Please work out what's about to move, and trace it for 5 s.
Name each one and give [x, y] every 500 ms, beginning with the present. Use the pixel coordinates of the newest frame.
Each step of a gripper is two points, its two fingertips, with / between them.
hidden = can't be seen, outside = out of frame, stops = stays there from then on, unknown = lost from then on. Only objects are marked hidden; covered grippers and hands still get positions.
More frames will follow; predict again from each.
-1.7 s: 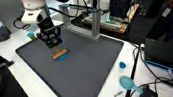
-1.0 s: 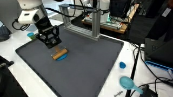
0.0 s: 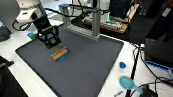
wooden roller: [59, 53] [60, 53] [60, 54] [61, 54] [62, 55] [64, 55] [63, 55] [60, 55] [60, 55] [58, 53] [57, 51]
gripper: [51, 45]/[57, 42] [51, 45]/[57, 42] [52, 46]/[57, 42] [51, 46]/[57, 42] [56, 48]/[61, 44] [57, 48]/[63, 44] [53, 45]/[59, 42] [52, 46]/[57, 42] [51, 46]/[57, 43] [49, 44]/[55, 41] [49, 42]/[54, 40]

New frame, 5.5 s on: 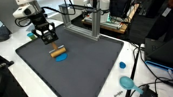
wooden roller: [57, 50] [63, 52] [63, 52] [61, 52] [61, 52] [62, 52] [61, 53] [60, 54] [59, 54] [57, 54] [55, 53]
gripper: [48, 41]/[54, 39] [53, 43]/[59, 40] [53, 43]/[59, 40] [52, 43]/[58, 40] [51, 41]/[57, 38] [54, 42]/[59, 40] [52, 44]/[58, 41] [50, 45]/[56, 42] [49, 46]/[54, 42] [47, 46]/[53, 42] [40, 41]/[45, 37]

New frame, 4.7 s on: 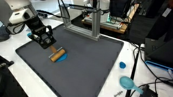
wooden roller: [57, 54] [54, 52] [50, 51] [48, 49] [57, 36] [64, 27] [68, 24] [71, 24] [73, 23] [76, 21] [78, 20]
gripper: [47, 45]/[52, 42] [38, 40]/[43, 37] [36, 41]/[42, 38] [40, 38]/[47, 36] [48, 24]/[55, 23] [57, 11]/[64, 11] [61, 12]/[68, 11] [65, 11]/[71, 11] [65, 12]/[71, 11] [69, 9]/[75, 9] [72, 9]/[77, 9]

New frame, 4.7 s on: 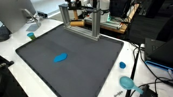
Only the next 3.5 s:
wooden roller: [77, 20] [78, 20] [80, 20] [82, 19] [83, 17] [85, 18] [86, 18] [86, 19]
gripper: [71, 8]/[77, 7] [72, 9]/[77, 9] [73, 9]/[78, 9] [79, 5]/[84, 6] [80, 3]/[85, 4] [82, 5]/[87, 6] [83, 5]/[88, 6] [81, 1]/[90, 2]

